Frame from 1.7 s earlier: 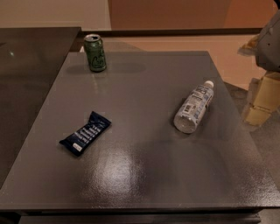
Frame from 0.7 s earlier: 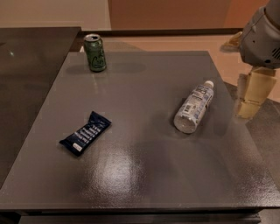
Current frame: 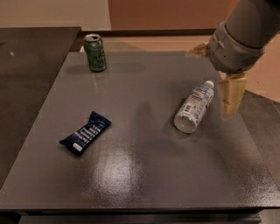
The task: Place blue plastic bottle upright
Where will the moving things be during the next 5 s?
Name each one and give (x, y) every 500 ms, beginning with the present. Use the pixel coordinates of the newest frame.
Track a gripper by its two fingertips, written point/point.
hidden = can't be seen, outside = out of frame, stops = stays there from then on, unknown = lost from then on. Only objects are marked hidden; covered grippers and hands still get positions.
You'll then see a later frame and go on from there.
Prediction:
clear plastic water bottle: (194, 108) (194, 108) (194, 108) (194, 108) (194, 107) (191, 105) (186, 100) (178, 91) (167, 77) (160, 68) (161, 64)
robot gripper: (186, 54)/(226, 119) (170, 63)/(221, 112) (158, 70)/(220, 107) (162, 81)/(226, 109) (171, 91)/(218, 110) (179, 99)/(206, 110) (176, 94)/(201, 104) (168, 85)/(192, 95) (157, 69)/(180, 81) (149, 58)/(173, 72) (149, 55)/(174, 67)

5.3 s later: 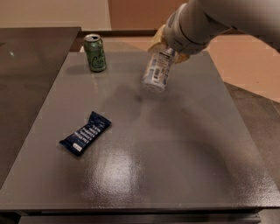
clear plastic water bottle: (161, 59) (162, 53) (163, 51) (165, 54) (167, 56) (169, 58) (169, 58) (169, 58) (169, 58) (172, 61) (173, 62)
robot gripper: (148, 51)/(174, 63) (149, 48)/(173, 55) (150, 47)/(171, 49) (153, 52)/(172, 49) (155, 57)/(173, 51) (156, 62)/(175, 53) (156, 63)/(176, 53) (156, 64)/(177, 53) (157, 64)/(177, 53) (159, 67)/(180, 56) (160, 68)/(181, 57)

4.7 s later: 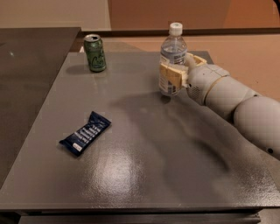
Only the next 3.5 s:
clear plastic water bottle: (173, 62) (173, 62) (174, 64) (176, 66) (178, 67) (179, 69) stops
robot gripper: (160, 68)/(181, 57) (160, 68)/(181, 58) (161, 69)/(182, 59) (163, 70)/(184, 60) (165, 71)/(186, 62) (167, 72)/(187, 63) (167, 73)/(187, 63) (160, 78)/(199, 61)

